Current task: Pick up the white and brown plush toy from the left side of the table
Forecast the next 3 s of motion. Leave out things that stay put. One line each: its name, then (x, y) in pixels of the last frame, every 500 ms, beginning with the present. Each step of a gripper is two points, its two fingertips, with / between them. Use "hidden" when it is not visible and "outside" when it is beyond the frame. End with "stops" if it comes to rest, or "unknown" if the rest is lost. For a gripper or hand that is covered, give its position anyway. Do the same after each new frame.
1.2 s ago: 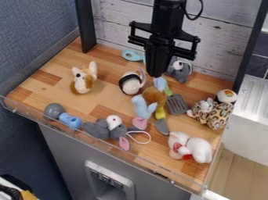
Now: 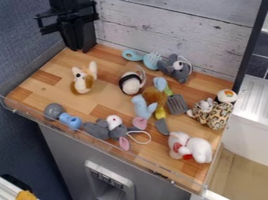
white and brown plush toy: (84, 79) (84, 79) (84, 79) (84, 79) (84, 80) (83, 78) (84, 73)
black robot gripper: (74, 51)/(80, 50) (66, 52)/(84, 46) (69, 52)/(96, 47) (77, 61)/(104, 55) (79, 72)/(105, 66) (79, 76)/(100, 72) (80, 74)/(94, 73)

